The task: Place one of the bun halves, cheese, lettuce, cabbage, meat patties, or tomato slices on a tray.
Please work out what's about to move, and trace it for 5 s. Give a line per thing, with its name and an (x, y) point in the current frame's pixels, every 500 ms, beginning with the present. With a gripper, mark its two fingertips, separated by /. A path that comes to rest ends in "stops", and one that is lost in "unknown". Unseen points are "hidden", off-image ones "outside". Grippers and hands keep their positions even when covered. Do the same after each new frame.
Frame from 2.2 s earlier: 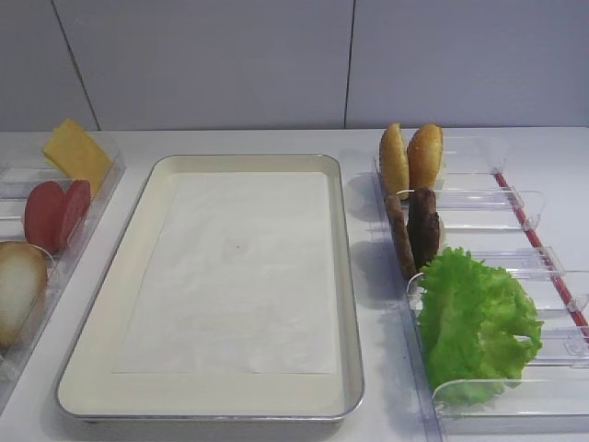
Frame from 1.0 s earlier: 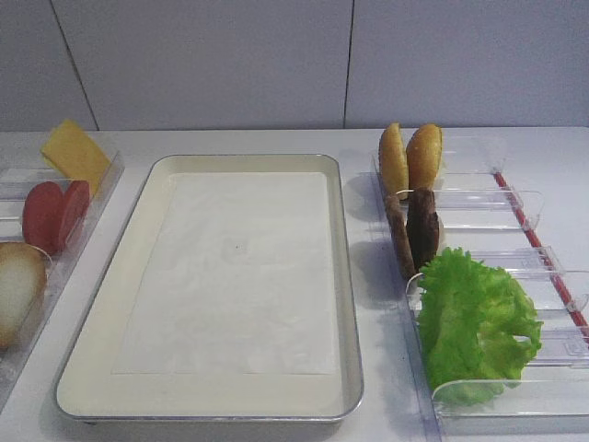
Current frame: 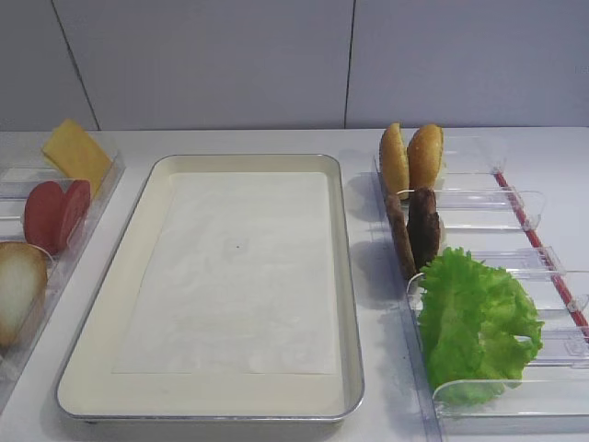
robot's left gripper: outside outside outside outside/(4, 212) outside/(4, 212) outside/(4, 212) outside/(4, 212) outside/(10, 210) outside/(32, 232) outside/(28, 242) outside/(23, 258)

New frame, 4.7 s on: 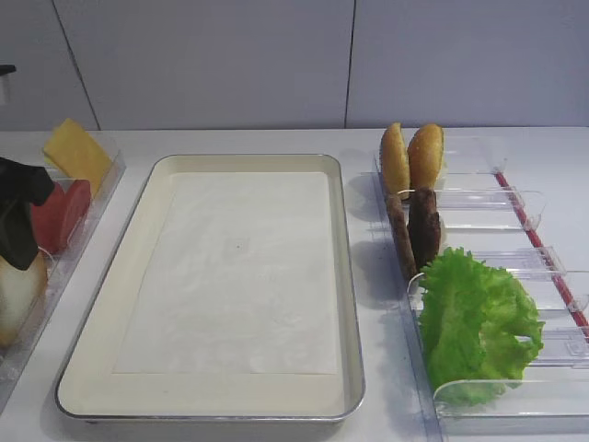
toasted bun half: (15, 294) (15, 294) (15, 294) (15, 294) (15, 294) (15, 294) (17, 295) (17, 296) (17, 296) (16, 296) (19, 278)
robot's left gripper: outside/(23, 259) outside/(18, 259) outside/(22, 264) outside/(14, 271) outside/(17, 270) outside/(30, 269) outside/(38, 267) outside/(33, 259) outside/(28, 262) outside/(31, 281) outside/(9, 282)

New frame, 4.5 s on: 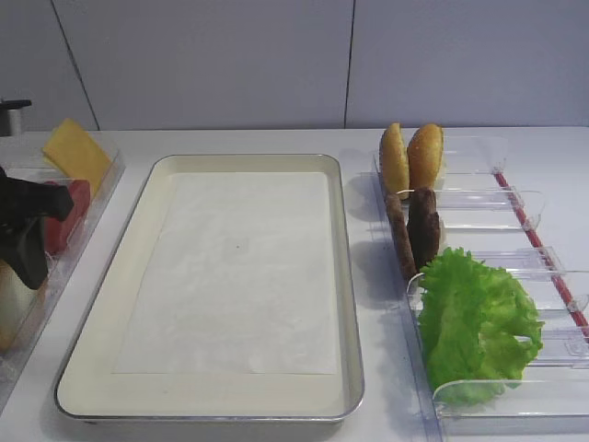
toasted bun half: (16, 296) (19, 279) (22, 261) (76, 249) (180, 264) (239, 300) (239, 306) (231, 316) stops
robot's left gripper: outside/(32, 281) outside/(10, 282) outside (64, 226)/(78, 221) (177, 253)/(187, 247) (216, 292)/(225, 286) (213, 302)/(229, 292) (158, 265)/(195, 253) (24, 213)/(73, 214) outside outside

